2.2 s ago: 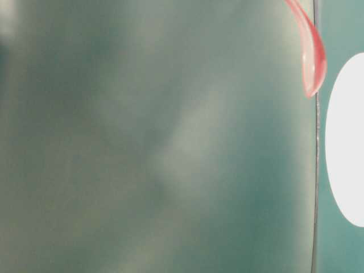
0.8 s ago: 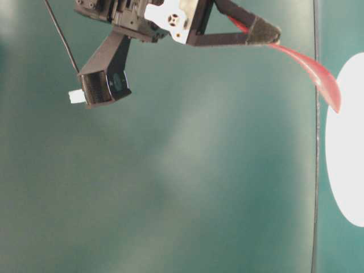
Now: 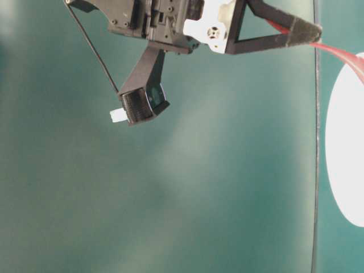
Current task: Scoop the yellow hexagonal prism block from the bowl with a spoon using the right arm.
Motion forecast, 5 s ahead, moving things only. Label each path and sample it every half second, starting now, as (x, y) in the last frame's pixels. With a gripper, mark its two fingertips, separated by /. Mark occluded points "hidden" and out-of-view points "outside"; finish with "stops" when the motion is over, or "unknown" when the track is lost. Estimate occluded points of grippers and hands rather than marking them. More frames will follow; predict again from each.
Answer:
red plastic spoon: (337, 52) (336, 57) (333, 67) (338, 66) (344, 66) (346, 73) (348, 84) (346, 99) (344, 115) (342, 131) (343, 137)
robot's right gripper: (317, 30)/(311, 29) (319, 32)/(312, 31) (311, 48)/(305, 46) (321, 51)/(313, 49) (333, 51)/(324, 48) (339, 60)/(330, 56) (341, 74)/(332, 69) (339, 96)/(331, 89) (330, 125)/(323, 116) (328, 131)/(321, 121) (326, 141)/(320, 130)

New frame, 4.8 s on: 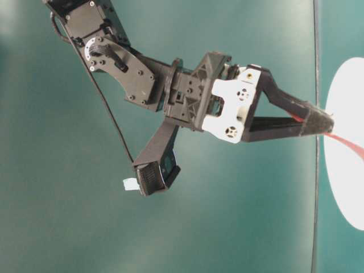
red plastic spoon: (341, 140) (346, 133) (345, 136) (345, 135) (348, 132) (352, 129) (354, 128) (353, 135) (338, 144) (293, 136) (220, 123)
yellow hexagonal prism block: hidden hidden hidden (363, 189) hidden hidden hidden (361, 191) (335, 181) (288, 171) (215, 155)
robot's right gripper: (323, 141)/(317, 130) (334, 135)/(327, 124) (330, 134)/(324, 123) (331, 134)/(324, 123) (337, 128)/(330, 119) (349, 128)/(341, 119) (356, 129)/(346, 121) (351, 128)/(342, 120) (323, 112)/(318, 108) (276, 98)/(275, 97) (197, 84)/(203, 86)

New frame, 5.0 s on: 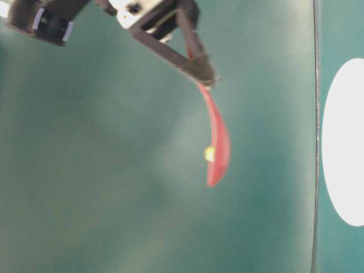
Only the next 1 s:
red plastic spoon: (217, 123) (209, 121) (200, 120)
yellow hexagonal prism block: (212, 154) (204, 152) (196, 150)
robot's right gripper: (195, 83)/(200, 86) (177, 78)/(183, 82) (177, 78)/(183, 82)

